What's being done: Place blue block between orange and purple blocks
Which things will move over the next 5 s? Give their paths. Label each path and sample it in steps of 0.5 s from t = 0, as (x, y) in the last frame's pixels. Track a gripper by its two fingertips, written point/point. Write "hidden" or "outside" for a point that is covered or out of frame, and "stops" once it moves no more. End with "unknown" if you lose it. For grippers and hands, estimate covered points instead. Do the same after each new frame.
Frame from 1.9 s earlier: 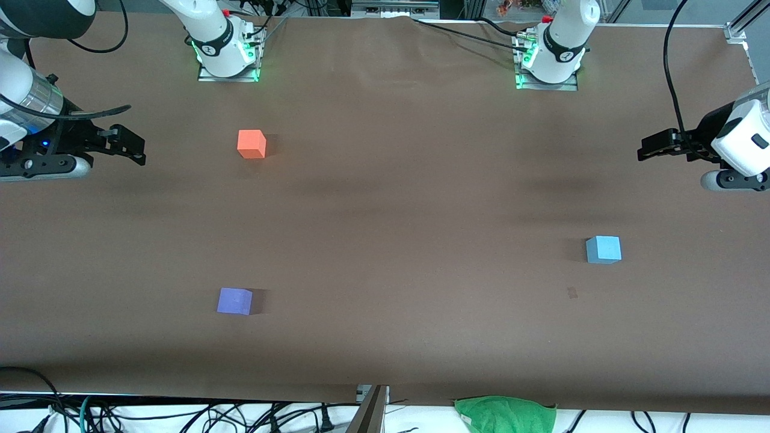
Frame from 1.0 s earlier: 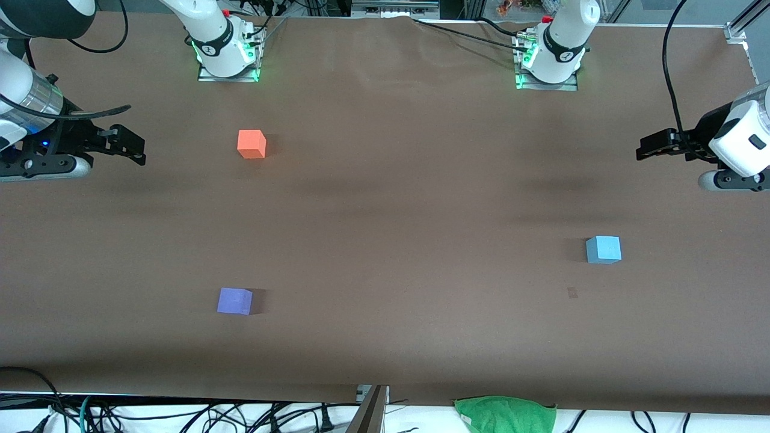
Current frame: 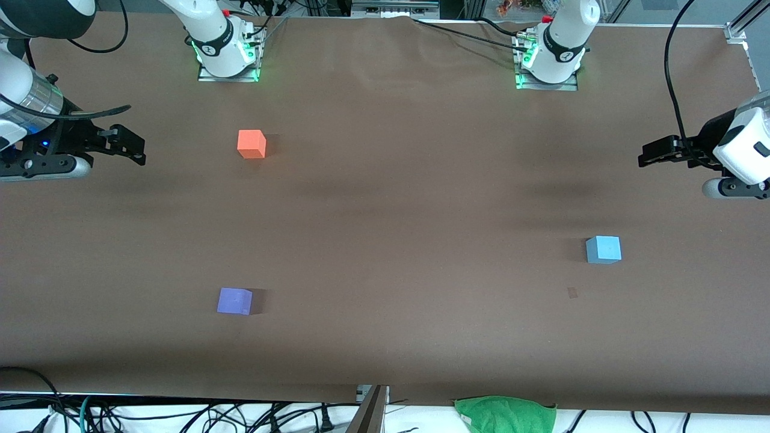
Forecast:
light blue block: (603, 249) (603, 249) (603, 249) (603, 249) (603, 249) (603, 249) (603, 249) (602, 250) (601, 252) (585, 258) (498, 242)
robot's left gripper: (640, 162)/(685, 162) (633, 158)/(678, 159) (632, 161)/(676, 161) (620, 185)/(659, 187) (599, 220)/(635, 225) (588, 228)/(621, 234) (590, 234)/(622, 241) (588, 237)/(620, 244) (591, 241)/(612, 245) (579, 249)/(599, 254) (492, 235)/(512, 236)

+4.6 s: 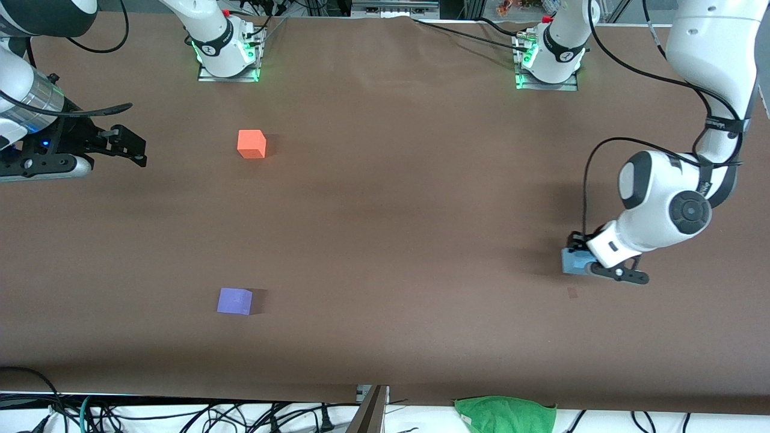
light blue block: (579, 260) (483, 238) (420, 224) (387, 216) (377, 213) (377, 213) (377, 213) (377, 213) (377, 213) (370, 214) (320, 219)
robot's left gripper: (570, 249)/(590, 254) (474, 229)/(495, 230) (400, 211)/(420, 212) (370, 202)/(389, 202) (362, 208)/(387, 207) (388, 234)/(422, 228) (476, 260)/(512, 254) (580, 247)/(623, 243) (644, 172)/(694, 167) (638, 156)/(684, 153) (639, 158)/(685, 154)
robot's right gripper: (95, 165)/(142, 162) (95, 165)/(143, 162) (95, 165)/(143, 162) (95, 165)/(143, 162) (96, 166)/(143, 163) (104, 169)/(150, 166) (170, 187)/(211, 179) (283, 218)/(317, 207) (356, 220)/(388, 211) (367, 219)/(396, 211) (361, 227)/(379, 222)

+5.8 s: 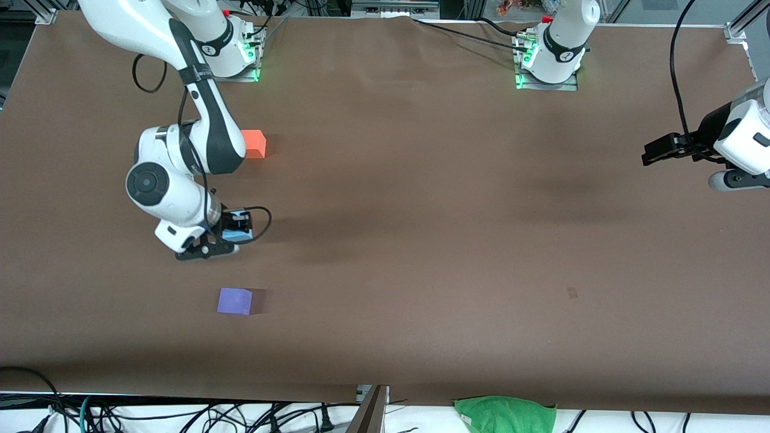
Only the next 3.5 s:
light blue block: (236, 229) (235, 212) (242, 214) stops
robot's right gripper: (226, 231)/(245, 229) (225, 212)/(243, 212) (233, 218)/(251, 218) (237, 219)/(254, 220) (224, 216)/(256, 216) (188, 201)/(228, 198) (145, 158)/(188, 154) (127, 147)/(172, 144)

